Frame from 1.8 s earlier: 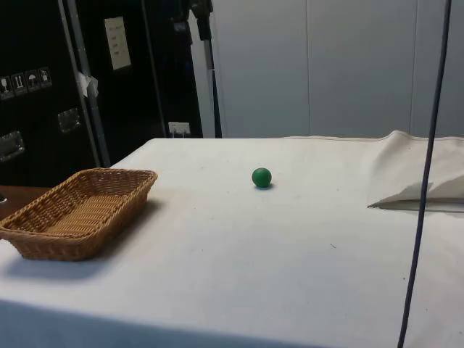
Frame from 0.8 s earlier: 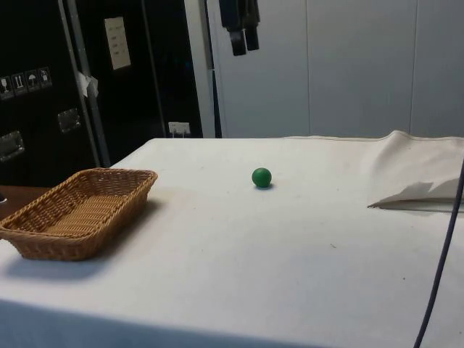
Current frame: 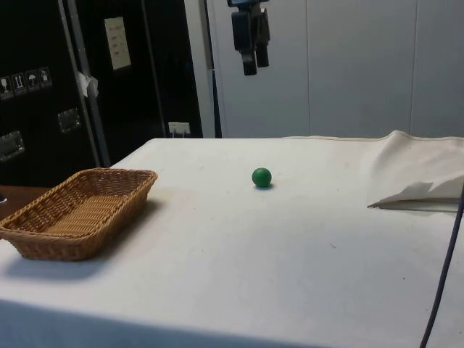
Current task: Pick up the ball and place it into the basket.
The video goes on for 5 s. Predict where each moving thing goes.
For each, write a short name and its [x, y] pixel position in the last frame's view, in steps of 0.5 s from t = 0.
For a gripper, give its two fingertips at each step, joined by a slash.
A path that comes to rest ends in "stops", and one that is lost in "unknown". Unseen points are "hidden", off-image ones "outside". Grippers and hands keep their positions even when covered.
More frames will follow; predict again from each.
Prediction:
black two-finger gripper: [250, 73]/[263, 65] [250, 67]/[262, 60] [255, 56]/[265, 51] [256, 64]/[265, 57] [256, 89]/[264, 79] [257, 114]/[266, 102] [257, 137]/[266, 124] [257, 161]/[266, 146] [257, 172]/[265, 155] [257, 182]/[265, 164] [258, 184]/[264, 174]

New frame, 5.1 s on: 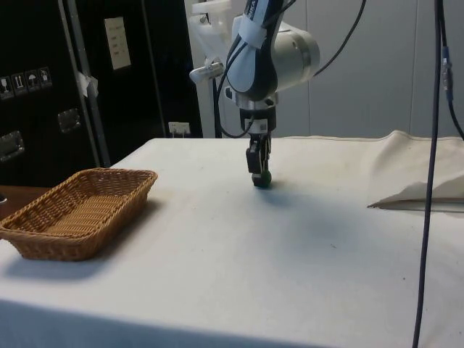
green ball: [262, 178] [258, 170] [252, 154] [244, 136] [235, 115] [217, 97] [196, 89] [183, 90] [170, 100] [155, 112] [138, 134]
black two-finger gripper: [259, 184]/[264, 175] [255, 177]/[260, 168] [249, 159]/[254, 151] [241, 140]/[246, 133] [232, 118]/[238, 112] [214, 100]/[220, 95] [193, 93]/[200, 87] [179, 94]/[187, 88] [165, 103]/[175, 97] [150, 116]/[161, 110] [131, 140]/[144, 131]

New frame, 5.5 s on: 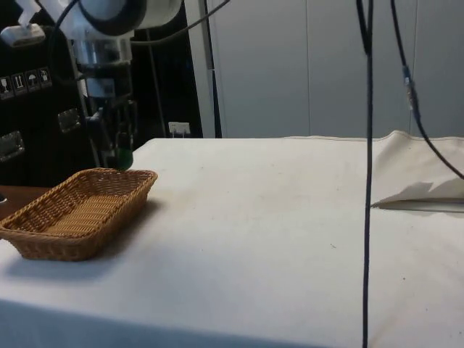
green ball: [120, 158] [99, 170] [84, 195] [82, 211] [85, 221] [92, 220] [97, 220] stops
black two-finger gripper: [112, 165]/[126, 154] [91, 178]/[105, 165] [76, 204]/[91, 191] [69, 214]/[92, 197] [65, 214]/[95, 194] [63, 195]/[94, 176] [66, 167]/[98, 151] [77, 133]/[109, 123] [90, 104]/[121, 98] [114, 79]/[141, 75] [144, 75]/[166, 68]

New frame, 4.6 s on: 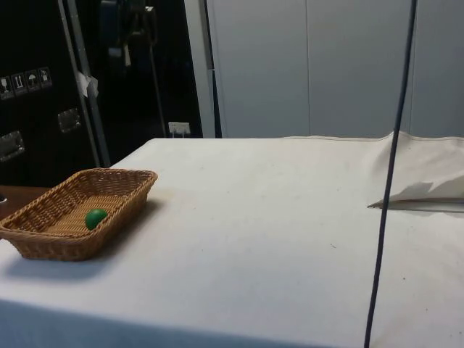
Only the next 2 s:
black two-finger gripper: [119, 74]/[145, 70] [150, 75]/[172, 68] [181, 76]/[199, 65] [193, 80]/[211, 69] [203, 83]/[221, 72]

